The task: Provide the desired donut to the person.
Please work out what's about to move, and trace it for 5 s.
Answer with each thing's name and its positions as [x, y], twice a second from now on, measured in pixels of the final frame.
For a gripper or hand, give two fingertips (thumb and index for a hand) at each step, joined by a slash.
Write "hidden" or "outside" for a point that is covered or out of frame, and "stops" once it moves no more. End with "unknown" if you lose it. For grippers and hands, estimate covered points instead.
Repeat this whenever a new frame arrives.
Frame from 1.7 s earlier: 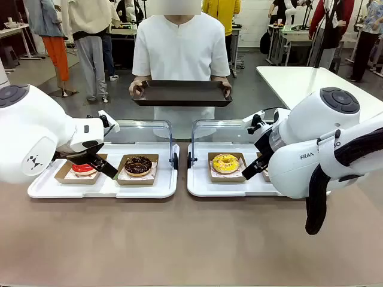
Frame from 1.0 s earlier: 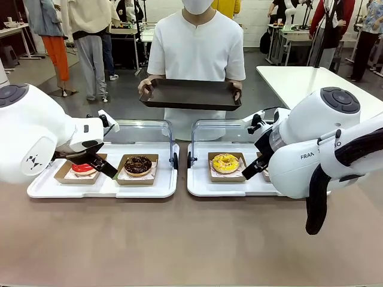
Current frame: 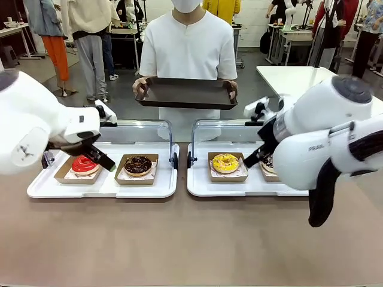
hand on the left: [146, 83]/[141, 92] [146, 82]/[141, 92] [145, 81]/[141, 91] [144, 81]/[139, 91] [142, 81]/[138, 91] [143, 81]/[139, 91] [144, 81]/[140, 91] [144, 82]/[140, 92] [145, 82]/[141, 92] [144, 81]/[140, 91] [124, 76]/[114, 76]
robot's left gripper: [113, 169]/[93, 156] [75, 139]/[56, 121] [66, 138]/[47, 119] [67, 135]/[55, 121] [24, 97]/[41, 99] outside/[21, 92] outside outside outside outside outside
robot's right gripper: [266, 151]/[246, 165] [297, 109]/[272, 125] [309, 106]/[283, 124] [309, 110]/[284, 124] [341, 83]/[346, 87] outside outside outside outside outside outside

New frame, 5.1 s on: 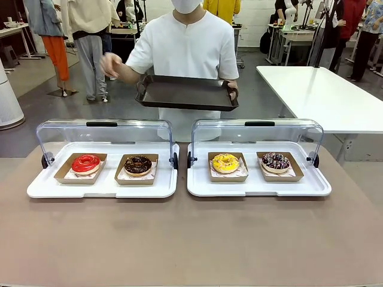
black serving tray: [187, 93] [186, 86] [185, 83] [184, 81] [183, 82] [184, 83] [188, 83] stops
hand on the left: [117, 74]/[105, 71] [78, 75]/[68, 90] [77, 87]/[70, 105] [74, 94]/[68, 113] [75, 93]/[71, 112] [76, 92]/[73, 110] [80, 90]/[77, 108] [81, 91]/[78, 108] [83, 92]/[78, 108] stops
hand on the right: [229, 84]/[233, 98] [227, 78]/[231, 91] [226, 74]/[231, 88] [224, 72]/[230, 84] [225, 73]/[230, 86] [226, 74]/[231, 88] [231, 73]/[236, 87] stops
robot's left gripper: outside outside outside outside outside outside outside outside [34, 144]/[48, 124] [58, 174]/[71, 153] [59, 175]/[72, 155]

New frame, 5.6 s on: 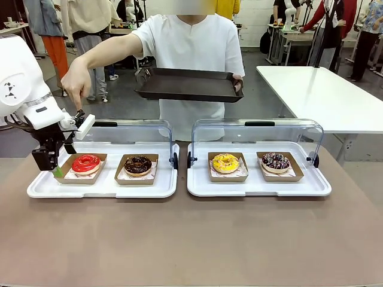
red glazed donut in cardboard box: [81, 168] [81, 168] [81, 168] [81, 168] [81, 168] [81, 168] [81, 168] [81, 168] [71, 157] [57, 139] [42, 120]
hand on the left: [85, 96]/[80, 112] [86, 95]/[81, 114] [86, 95]/[81, 114] [86, 95]/[81, 114] [87, 95]/[82, 113] [88, 94]/[83, 113] [104, 91]/[98, 99] [132, 81]/[127, 92] [146, 76]/[142, 90] [147, 78]/[141, 89] [147, 79]/[141, 89]
robot's left gripper: [60, 176]/[73, 155] [59, 181]/[73, 160] [57, 185]/[69, 166] [54, 182]/[64, 164] [57, 190]/[67, 173] [58, 190]/[65, 177] [59, 189]/[65, 179] [62, 185]/[63, 184] [60, 179]/[60, 179] [25, 170]/[26, 170] [1, 133]/[1, 133]

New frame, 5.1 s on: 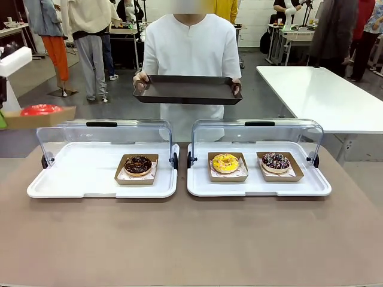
red glazed donut in cardboard box: [39, 117] [43, 107] [45, 105] [46, 106] [46, 105] [46, 70] [105, 56] [140, 82] [145, 96] [142, 104] [141, 104]
black serving tray: [187, 90] [185, 90] [180, 93] [176, 106] [175, 109] [174, 109] [177, 109] [177, 110] [174, 109] stops
hand on the left: [147, 80]/[141, 88] [145, 80]/[138, 88] [137, 81]/[128, 91] [131, 92]/[122, 103] [128, 96]/[119, 105] [128, 96]/[118, 105] [132, 96]/[121, 106] [131, 97]/[121, 107] stops
hand on the right: [233, 80]/[236, 93] [232, 77]/[234, 93] [227, 76]/[234, 96] [225, 87]/[235, 103] [223, 92]/[234, 106] [224, 95]/[233, 107] [230, 94]/[236, 108] stops
robot's left gripper: [3, 125]/[3, 125] [10, 114]/[11, 114] [11, 114]/[11, 114] [11, 114]/[11, 114] [11, 114]/[11, 114] [8, 81]/[8, 81] [74, 61]/[75, 61] [124, 87]/[124, 87] [124, 101]/[124, 101] [122, 109]/[122, 109] [121, 110]/[121, 110]

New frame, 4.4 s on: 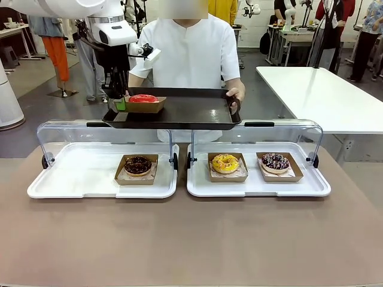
red glazed donut in cardboard box: [142, 103] [141, 104] [140, 104] [139, 106] [139, 105] [138, 104] [137, 104] [139, 102] [144, 97] [151, 96] [156, 96]
black serving tray: [172, 108] [173, 109] [173, 108] [173, 107] [172, 106] [172, 105] [171, 104] [172, 102] [176, 98] [180, 97] [184, 98]
hand on the left: [127, 96]/[118, 106] [128, 96]/[119, 106] [129, 95]/[119, 105] [128, 94]/[118, 104] [127, 93]/[118, 103] [126, 92]/[117, 101] [126, 91]/[116, 100] [127, 89]/[118, 98] [133, 84]/[124, 93] [140, 84]/[132, 93] [145, 86]/[137, 95]
hand on the right: [227, 94]/[233, 109] [228, 94]/[234, 109] [228, 94]/[234, 109] [227, 93]/[233, 108] [226, 92]/[232, 107] [225, 91]/[231, 106] [224, 90]/[230, 105] [224, 88]/[230, 103] [225, 84]/[230, 99] [226, 84]/[230, 99] [227, 87]/[231, 100]
robot's left gripper: [123, 109]/[123, 108] [121, 110]/[121, 110] [119, 112]/[124, 106] [117, 113]/[125, 103] [115, 113]/[126, 100] [115, 114]/[127, 101] [83, 107]/[101, 93] [38, 120]/[58, 103] [33, 124]/[53, 106] [33, 124]/[53, 107] [7, 129]/[27, 111]

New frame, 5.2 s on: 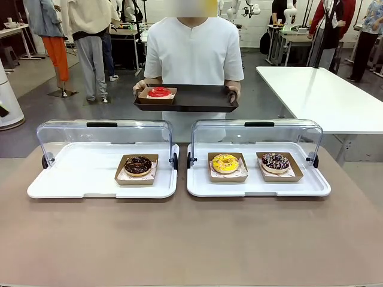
black serving tray: [186, 98] [186, 98] [187, 98] [189, 98] [191, 97] [189, 95] [184, 93] [181, 93] [179, 94] [182, 94] [189, 93]
hand on the left: [146, 87]/[139, 95] [146, 87]/[139, 95] [147, 86]/[139, 95] [141, 83]/[133, 90] [133, 76]/[127, 85] [137, 79]/[136, 96] [138, 97]/[137, 116] [137, 100]/[137, 120] [137, 100]/[137, 120] [136, 99]/[136, 119] [139, 98]/[138, 118]
hand on the right: [227, 87]/[232, 100] [227, 87]/[231, 100] [227, 87]/[232, 100] [229, 87]/[234, 100] [231, 87]/[236, 100] [229, 86]/[234, 99] [226, 83]/[229, 96] [223, 82]/[227, 95] [220, 82]/[225, 95] [224, 83]/[228, 96] [232, 83]/[235, 96]
robot's left gripper: outside/[4, 117] outside outside outside outside outside outside outside outside outside [14, 131]/[28, 113]

